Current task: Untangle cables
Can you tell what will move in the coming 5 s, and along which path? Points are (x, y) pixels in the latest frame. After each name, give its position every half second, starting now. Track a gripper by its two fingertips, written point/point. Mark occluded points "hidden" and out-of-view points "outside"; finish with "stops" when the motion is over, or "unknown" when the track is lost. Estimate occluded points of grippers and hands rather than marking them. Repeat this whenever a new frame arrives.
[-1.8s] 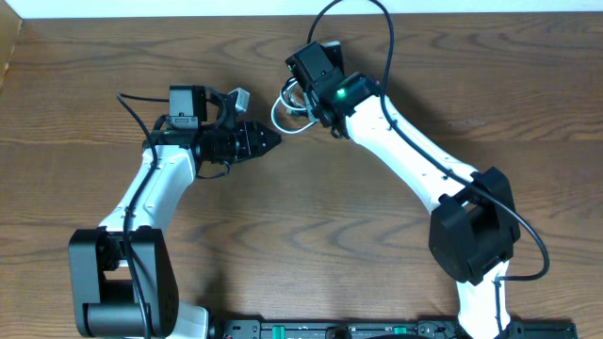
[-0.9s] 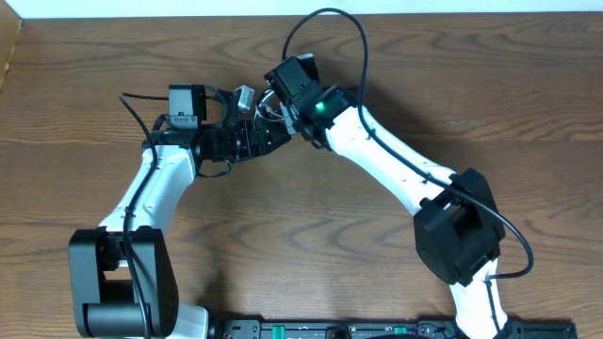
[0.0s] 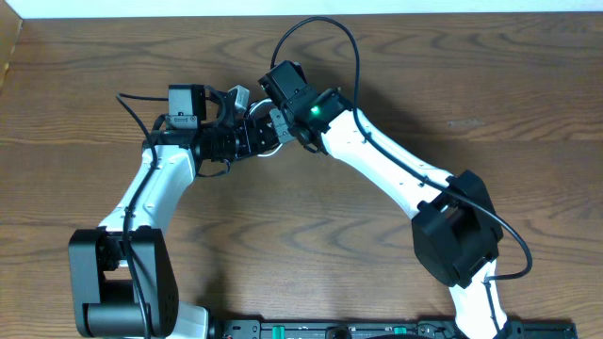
white cable: (270, 125) (271, 124) (273, 124) (313, 113) (367, 93) (337, 100) (305, 117) (298, 120) (296, 121) (307, 120) (324, 117)
black cable: (279, 119) (281, 119) (282, 119) (321, 108) (374, 92) (344, 97) (312, 112) (304, 117) (302, 120) (313, 118) (330, 111)
robot's left gripper: (271, 139)/(281, 136) (271, 138)/(277, 137) (274, 138)/(275, 138) (275, 139)/(276, 139) (247, 147)/(248, 146) (251, 151)/(273, 137) (275, 150)/(297, 140) (278, 151)/(300, 141) (293, 148)/(294, 148) (308, 145)/(309, 144) (303, 140)/(303, 140)
robot's right gripper: (293, 117)/(293, 117) (300, 112)/(300, 112) (305, 109)/(305, 109) (347, 93)/(347, 93) (410, 76)/(410, 76) (372, 90)/(372, 90) (336, 105)/(336, 105) (321, 111)/(321, 111) (319, 111)/(319, 111) (338, 107)/(338, 107) (365, 94)/(365, 94)

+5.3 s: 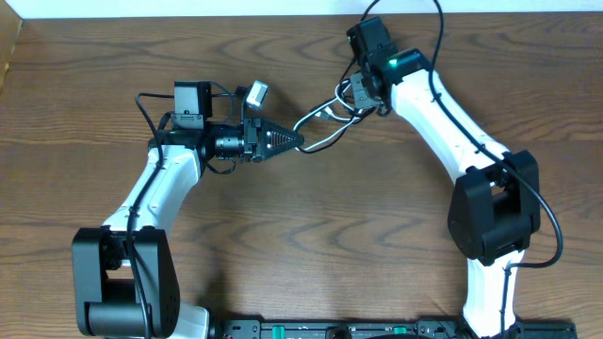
white cable: (334, 113) (368, 85) (360, 93) (352, 100) (348, 104) (348, 104) (348, 105) (347, 105) (337, 124) (324, 153) (324, 157)
black cable: (341, 106) (374, 80) (369, 84) (364, 88) (362, 89) (362, 91) (362, 91) (361, 92) (351, 111) (337, 139) (335, 143)
robot's left gripper: (302, 140)/(303, 139) (303, 140)/(303, 140) (300, 156)/(312, 149) (306, 155)/(329, 154) (286, 155)/(311, 155) (273, 155)/(299, 155) (265, 153)/(291, 152) (259, 152)/(291, 152) (259, 151)/(289, 153) (261, 145)/(296, 148) (283, 132)/(313, 138)
robot's right gripper: (379, 89)/(379, 89) (407, 66)/(407, 66) (386, 76)/(386, 76) (366, 85)/(369, 85) (363, 92)/(371, 92) (351, 120)/(361, 119) (352, 126)/(359, 125) (355, 118)/(372, 115) (364, 138)/(364, 138) (347, 171)/(347, 171) (346, 174)/(346, 174)

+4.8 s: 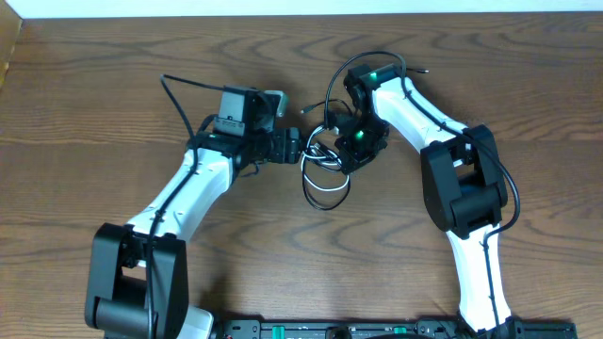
white cable: (325, 156) (321, 159) (320, 160) (318, 159) (311, 153) (311, 154) (314, 157) (313, 158) (314, 157) (315, 153) (315, 152)
black cable: (335, 142) (334, 144) (332, 145) (329, 142) (319, 134) (319, 133) (322, 140) (322, 141) (320, 141) (319, 135) (318, 134)
robot's left gripper: (277, 138)/(307, 143) (286, 135)/(314, 140) (296, 136)/(316, 140) (305, 141)/(306, 141) (285, 138)/(286, 137) (292, 139)/(293, 139) (299, 137)/(300, 137) (300, 137)/(301, 137) (288, 139)/(289, 139) (284, 138)/(285, 138) (283, 138)/(284, 138)
robot's right gripper: (345, 172)/(345, 172) (344, 173)/(344, 173) (341, 174)/(341, 174) (342, 176)/(342, 176) (364, 180)/(366, 179) (337, 173)/(345, 170) (326, 167)/(334, 164) (329, 172)/(329, 172) (342, 184)/(342, 184) (366, 168)/(366, 168) (356, 148)/(363, 147)

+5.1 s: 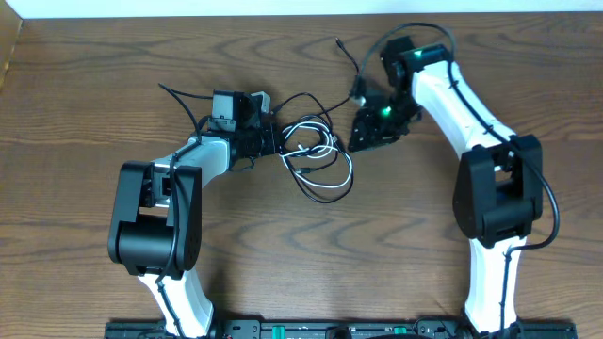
robot's right gripper: (348, 149)/(360, 147) (311, 150)/(322, 139) (317, 152)/(329, 142) (320, 154)/(331, 145) (327, 148)/(327, 148) (324, 135)/(325, 135) (319, 147)/(329, 139) (323, 146)/(331, 139) (329, 149)/(330, 149) (320, 149)/(320, 149) (315, 141)/(315, 141)

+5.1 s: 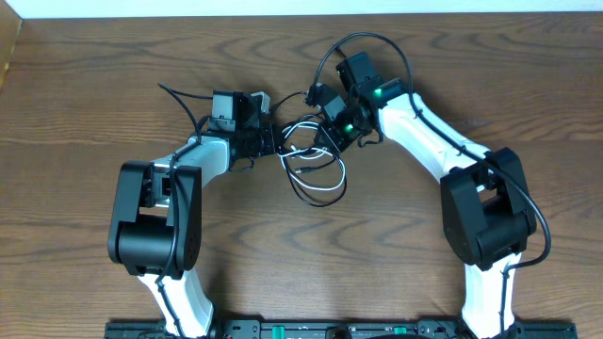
robot's left gripper: (282, 138)/(283, 138) (282, 138)/(283, 138) (282, 138)/(283, 138) (282, 138)/(283, 138) (282, 138)/(283, 138) (282, 138)/(283, 138) (281, 138)/(282, 138) (275, 139)/(279, 139) (267, 130)/(282, 129) (278, 134)/(292, 134) (289, 137)/(290, 138)
robot's right gripper: (316, 144)/(320, 141) (311, 162)/(320, 153) (321, 158)/(330, 148) (321, 153)/(329, 145) (317, 153)/(325, 144) (323, 150)/(323, 150) (315, 143)/(315, 143) (328, 139)/(328, 139) (335, 142)/(349, 136) (339, 142)/(359, 136) (343, 143)/(356, 140)

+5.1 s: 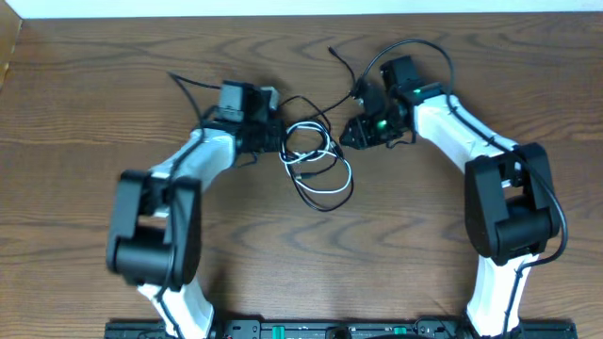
robot's left gripper: (285, 135)/(286, 135) (292, 121)/(293, 121) (295, 122)/(296, 122) (295, 122)/(296, 122) (285, 127)/(286, 127) (283, 141)/(284, 141) (277, 139)/(279, 140) (290, 109)/(291, 109) (297, 106)/(297, 106) stops
robot's right gripper: (342, 140)/(354, 137) (338, 132)/(345, 129) (335, 149)/(342, 145) (328, 160)/(331, 157) (323, 162)/(323, 162) (327, 149)/(327, 149) (339, 148)/(339, 148) (344, 176)/(344, 176) (335, 186)/(335, 186) (343, 163)/(369, 160) (318, 146)/(336, 148)

